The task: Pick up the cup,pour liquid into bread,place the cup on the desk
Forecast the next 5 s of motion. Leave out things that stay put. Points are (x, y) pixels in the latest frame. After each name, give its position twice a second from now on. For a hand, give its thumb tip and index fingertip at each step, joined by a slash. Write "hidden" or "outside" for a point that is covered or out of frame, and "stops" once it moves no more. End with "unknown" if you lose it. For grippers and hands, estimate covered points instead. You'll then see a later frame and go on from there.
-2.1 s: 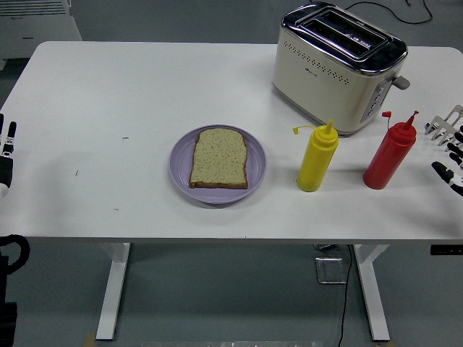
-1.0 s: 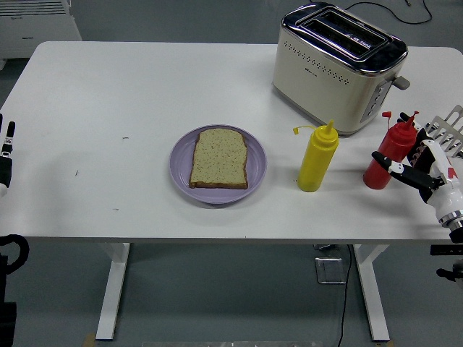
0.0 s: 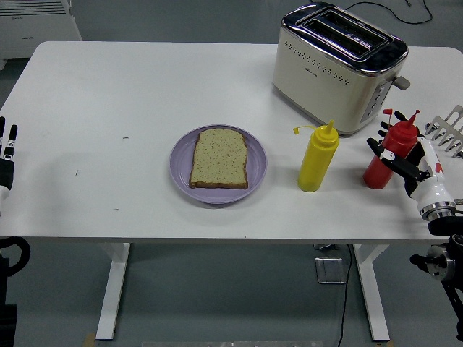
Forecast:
red squeeze bottle: (391, 153) (395, 151) (404, 150) (417, 139) (433, 117) (434, 70) (379, 34) (323, 29) (302, 33) (305, 30) (308, 21)
left robot hand: (14, 127)/(2, 118) (12, 126)/(0, 118) (11, 126)/(0, 118) (10, 126)/(0, 118) (10, 125)/(0, 118) (9, 125)/(0, 118) (8, 126)/(0, 118) (6, 127)/(0, 119) (4, 127)/(0, 119) stops
right robot hand: (369, 140)/(396, 113) (374, 134)/(387, 122) (381, 130)/(392, 129) (395, 115)/(406, 119) (412, 87)/(423, 97) (394, 54)/(410, 60) (339, 47)/(351, 31) (291, 54)/(295, 21) (271, 62)/(273, 19) (276, 59)/(275, 14) (279, 49)/(279, 6)

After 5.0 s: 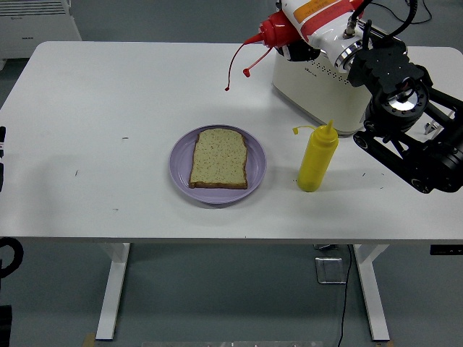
red squeeze bottle: (308, 21) (299, 30) hidden (441, 35) (442, 62) (442, 102) (428, 120) (407, 142) (394, 149) stops
right robot hand: (279, 49)/(279, 6) (270, 58)/(271, 14) (340, 11)/(352, 0) (401, 1)/(416, 4) (430, 22)/(441, 31) (445, 56)/(452, 69) (412, 90)/(421, 99) (389, 114)/(397, 121) (377, 121)/(384, 129) (373, 124)/(381, 129) (375, 127)/(383, 128)

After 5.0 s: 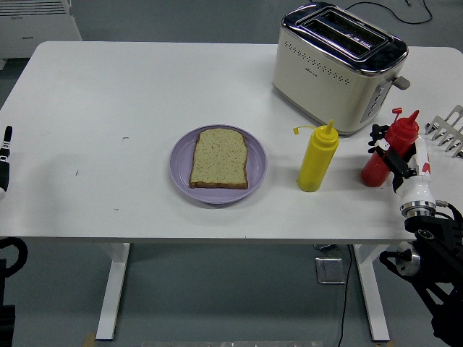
right robot hand: (375, 127)/(383, 128) (375, 130)/(380, 125) (371, 136)/(383, 120) (368, 145)/(389, 127) (375, 167)/(409, 146) (415, 171)/(447, 142) outside outside (456, 127)/(462, 111) (456, 127)/(462, 111) (453, 128)/(462, 117)

